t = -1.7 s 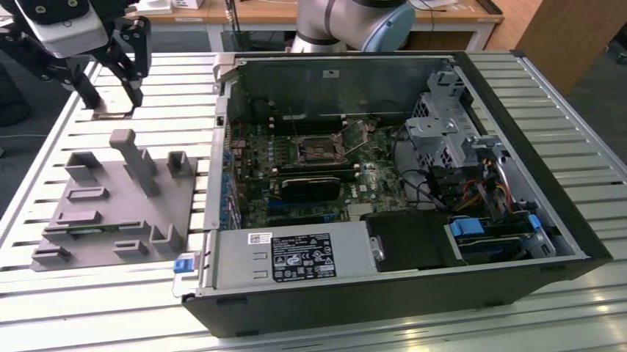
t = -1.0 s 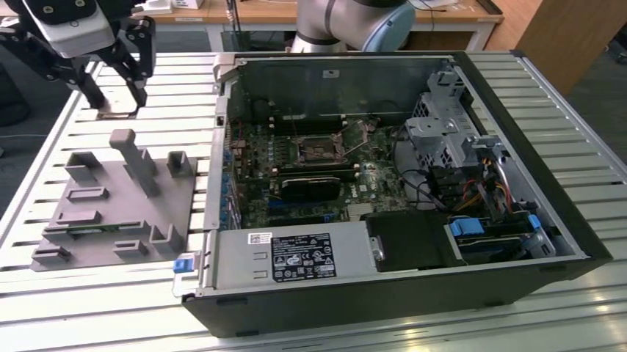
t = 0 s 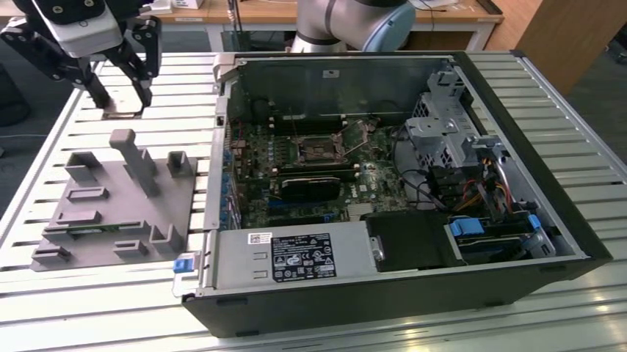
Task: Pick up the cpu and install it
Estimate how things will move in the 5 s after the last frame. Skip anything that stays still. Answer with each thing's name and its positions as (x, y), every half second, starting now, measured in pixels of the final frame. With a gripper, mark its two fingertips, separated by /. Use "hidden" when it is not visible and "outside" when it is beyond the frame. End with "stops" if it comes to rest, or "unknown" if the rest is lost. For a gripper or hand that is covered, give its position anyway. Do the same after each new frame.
square silver CPU chip: (122, 103) (126, 103) (129, 103) (131, 103) (135, 102) (141, 102) (147, 102) (152, 101) (156, 101) (160, 100) (163, 100)
gripper: (149, 116)/(112, 119) (152, 116)/(115, 118) (155, 116)/(118, 118) (158, 116)/(121, 118) (161, 116)/(124, 118) (166, 115)/(130, 117) (173, 114)/(136, 116) (177, 114)/(141, 116) (181, 113)/(145, 115) (184, 113)/(148, 115) (187, 112)/(151, 114)

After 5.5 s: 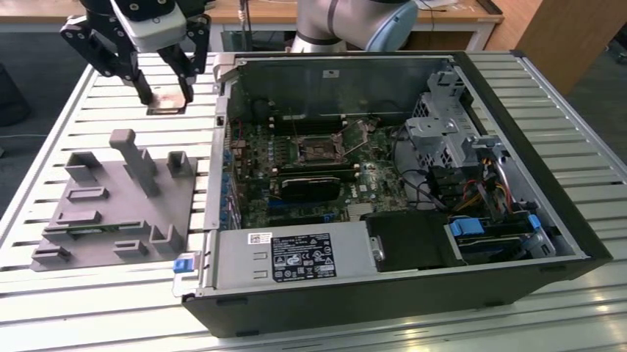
square silver CPU chip: (167, 100) (170, 99) (174, 99) (177, 99) (181, 98) (184, 97) (187, 96) (190, 96) (193, 95) (196, 95) (199, 94)
gripper: (190, 112)/(154, 114) (194, 111)/(158, 113) (197, 111)/(161, 113) (201, 110)/(165, 112) (204, 110)/(168, 112) (207, 109)/(171, 111) (209, 108)/(174, 110) (213, 108)/(177, 110) (216, 107)/(181, 109) (219, 107)/(184, 109) (221, 106)/(186, 108)

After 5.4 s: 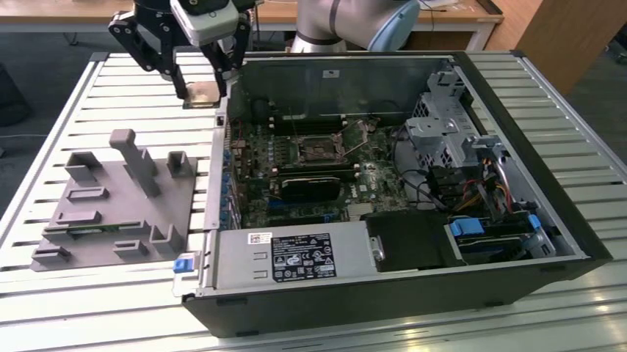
square silver CPU chip: (202, 94) (206, 93) (210, 93) (215, 92) (219, 91) (223, 90) (227, 89) (231, 88) (235, 88) (239, 87) (243, 85)
gripper: (223, 106)/(188, 108) (226, 105)/(191, 107) (229, 105)/(195, 106) (235, 103)/(200, 105) (239, 102)/(205, 104) (243, 101)/(209, 103) (247, 100)/(213, 102) (250, 99)/(217, 101) (254, 98)/(221, 100) (257, 97)/(224, 99) (261, 96)/(228, 98)

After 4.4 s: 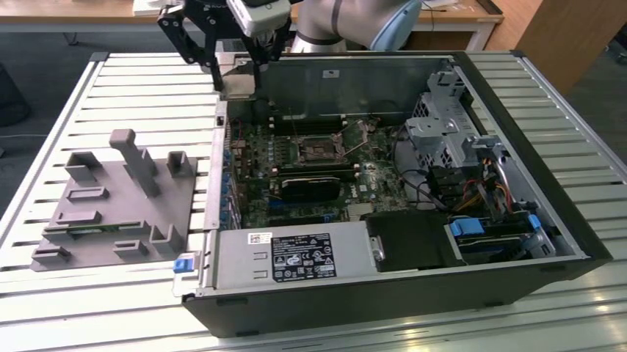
square silver CPU chip: (238, 87) (242, 86) (246, 85) (249, 84) (254, 83) (258, 82) (262, 81) (267, 79) (271, 78) (276, 77) (281, 76)
gripper: (257, 97)/(224, 99) (260, 96)/(227, 98) (264, 96)/(231, 97) (268, 95)/(235, 96) (272, 94)/(239, 95) (276, 92)/(244, 93) (280, 90)/(248, 92) (285, 89)/(253, 90) (289, 88)/(257, 89) (292, 87)/(261, 88) (297, 84)/(266, 86)

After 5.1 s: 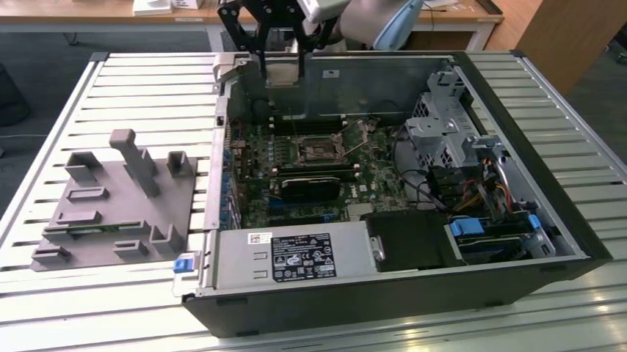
square silver CPU chip: (282, 75) (288, 74) (297, 73) (313, 74) (329, 74) (336, 74) stops
gripper: (298, 84)/(267, 86) (302, 83)/(271, 84) (312, 83)/(282, 84) (328, 82)/(298, 84) (343, 82)/(313, 84) (348, 83)/(319, 84) stops

